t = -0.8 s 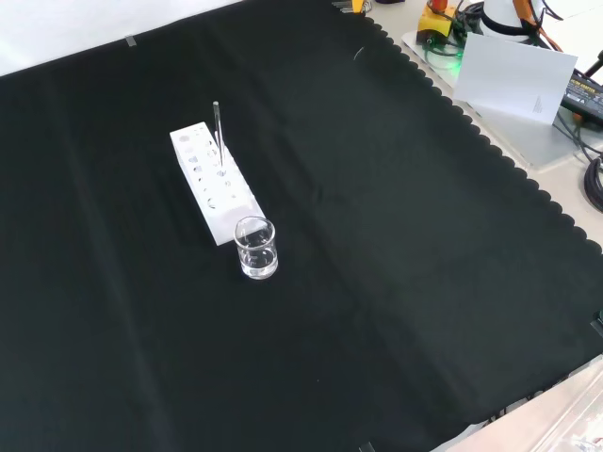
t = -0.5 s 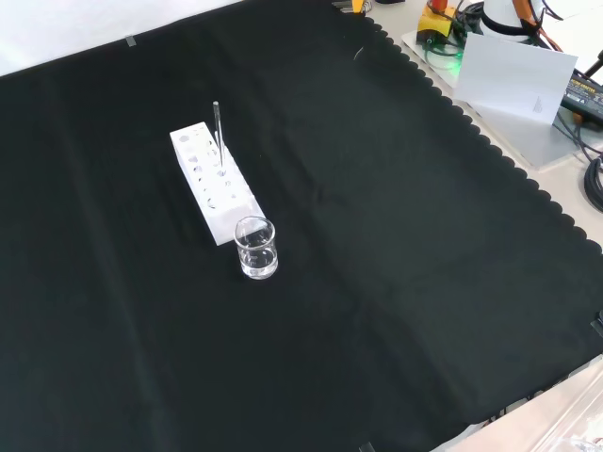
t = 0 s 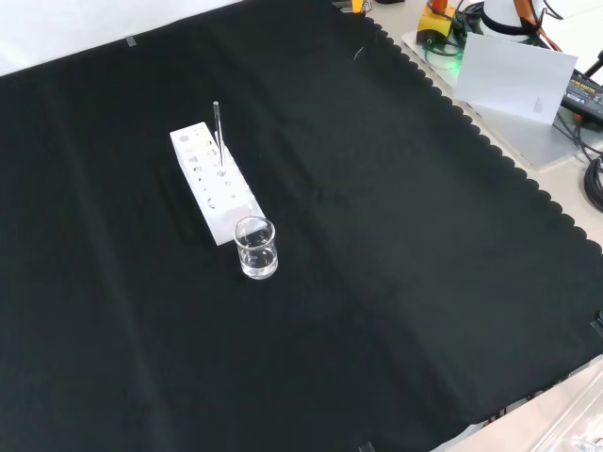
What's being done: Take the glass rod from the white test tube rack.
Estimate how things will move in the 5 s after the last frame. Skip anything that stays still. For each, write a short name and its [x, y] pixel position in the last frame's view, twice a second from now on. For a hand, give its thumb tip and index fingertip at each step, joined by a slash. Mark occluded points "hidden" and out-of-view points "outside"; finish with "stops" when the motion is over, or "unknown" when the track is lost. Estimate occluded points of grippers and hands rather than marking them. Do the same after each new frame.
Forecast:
white robot hand: outside outside outside outside outside outside outside [240, 49]/[172, 37] [240, 68]/[177, 60] [240, 93]/[184, 90] [239, 112]/[190, 113]

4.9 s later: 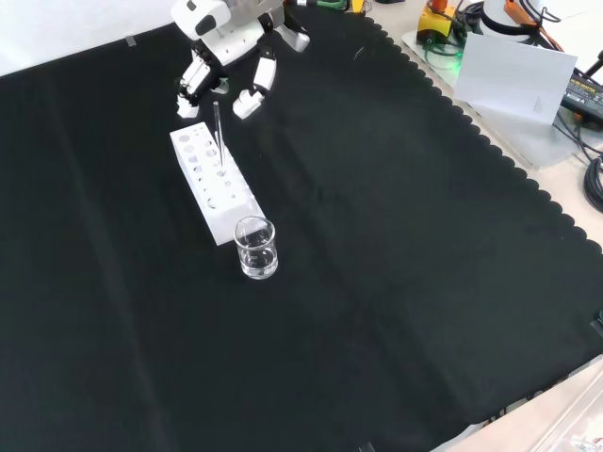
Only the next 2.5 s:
clear glass rod: [220, 151] [220, 151] [220, 151] [220, 150] [218, 145] [222, 121]
white robot hand: [239, 112]/[188, 113] [235, 114]/[195, 115] [231, 116]/[201, 118] [227, 118]/[207, 119] [225, 112]/[210, 111] [232, 89]/[216, 86]

